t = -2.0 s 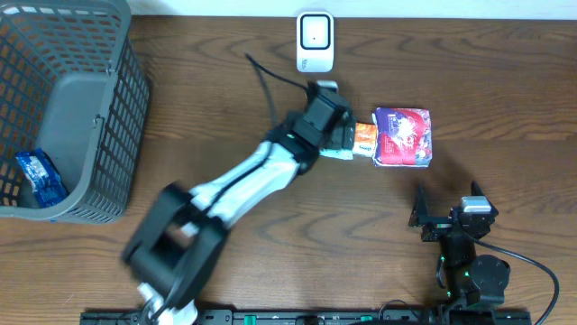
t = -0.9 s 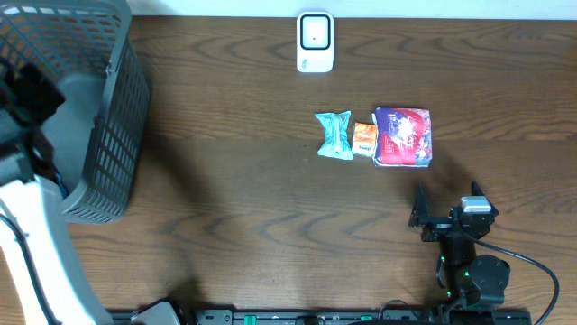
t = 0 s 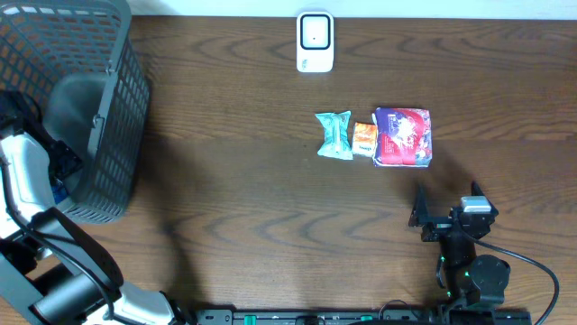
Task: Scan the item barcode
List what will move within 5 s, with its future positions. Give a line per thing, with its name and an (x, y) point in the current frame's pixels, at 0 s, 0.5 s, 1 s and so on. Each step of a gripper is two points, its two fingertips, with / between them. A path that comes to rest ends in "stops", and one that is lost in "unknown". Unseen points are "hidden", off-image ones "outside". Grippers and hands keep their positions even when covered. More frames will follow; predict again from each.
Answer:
blue snack packet: (41, 178) hidden hidden hidden hidden (69, 57) (255, 77) (279, 113) (291, 121) (296, 124) (296, 124)
left gripper: (52, 165)/(70, 178) (49, 170)/(65, 181) (45, 174)/(61, 184) (38, 149)/(53, 157) (29, 104)/(44, 110) (67, 71)/(78, 77) (250, 86)/(254, 99) (278, 105)/(282, 118) (289, 105)/(292, 123) (277, 87)/(279, 112) (241, 95)/(248, 123)

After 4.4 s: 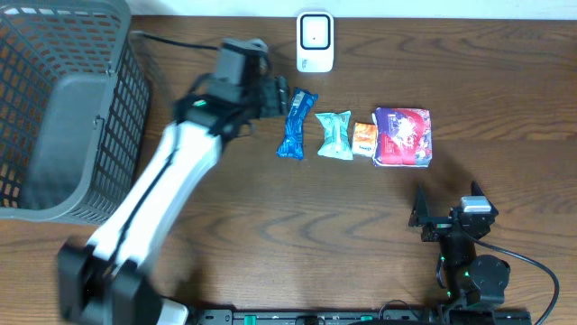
left gripper: (284, 85)/(285, 110) (248, 93)/(254, 121) (213, 101)/(223, 132) (198, 105)/(210, 136) stops
right gripper: (420, 184)/(474, 181) (420, 184)/(474, 181) (420, 184)/(474, 181) (412, 192)/(461, 180) (397, 205)/(439, 178) (401, 190)/(448, 162) (421, 148)/(454, 127) (424, 135)/(420, 105) (425, 134)/(424, 109) (419, 138)/(418, 125) (414, 139)/(414, 135)

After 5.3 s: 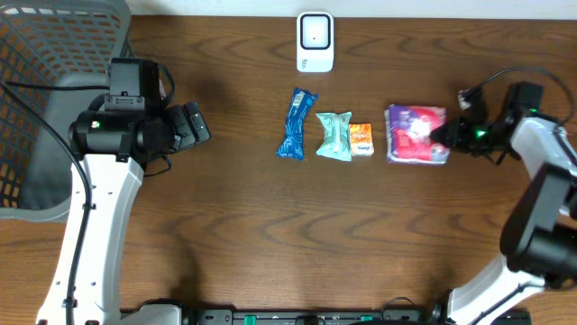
purple and red pack: (417, 135) (449, 133) (464, 131) (445, 131) (444, 137) (445, 138) (454, 132) (464, 123) stops
right gripper: (431, 137)/(431, 133) (443, 134)/(443, 129) (441, 131)/(441, 124) (427, 114)/(427, 100) (438, 114)/(438, 98) (431, 147)/(432, 135) (428, 157)/(431, 140) (435, 141)/(439, 122) (425, 132)/(427, 114) (388, 137)/(389, 123) (365, 142)/(366, 133)

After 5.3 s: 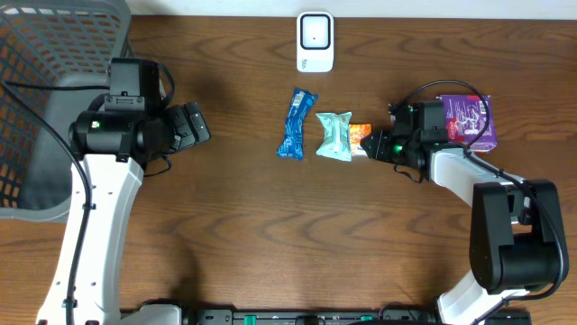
small orange packet: (361, 140) (360, 140) (364, 141) (381, 143) (398, 145) (406, 146) (406, 146) (396, 145) (377, 143) (370, 122) (371, 121)
right gripper: (361, 145)/(362, 139) (362, 142)/(363, 137) (366, 142)/(367, 138) (378, 145)/(379, 139) (390, 147)/(390, 140) (389, 145)/(397, 138) (391, 145)/(399, 132) (395, 149)/(395, 133) (382, 146)/(383, 139) (376, 126)/(376, 121) (378, 125)/(378, 120)

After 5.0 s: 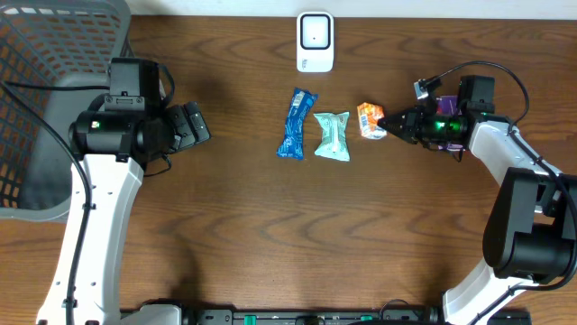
small orange packet: (371, 121) (399, 116) (423, 117) stops
right gripper: (378, 125)/(378, 120) (406, 121)/(408, 113) (422, 125)/(424, 113) (405, 107)/(406, 91) (383, 114)/(384, 100) (340, 130)/(341, 118) (329, 137)/(330, 130) (333, 140)/(334, 134) (336, 140)/(337, 133) (332, 139)/(334, 126) (338, 140)/(338, 124)

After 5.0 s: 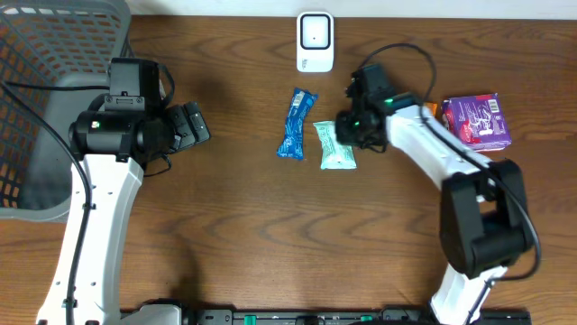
mint green packet: (335, 145) (335, 145) (336, 146) (358, 131) (386, 112) (385, 120) stops
right gripper: (338, 140)/(338, 124) (339, 140)/(341, 127) (334, 145)/(336, 139) (356, 133)/(356, 126) (377, 118)/(377, 108) (364, 125)/(362, 104) (362, 121)/(360, 103) (376, 125)/(376, 110) (375, 121)/(375, 109) (376, 122)/(376, 111) (378, 126)/(378, 116)

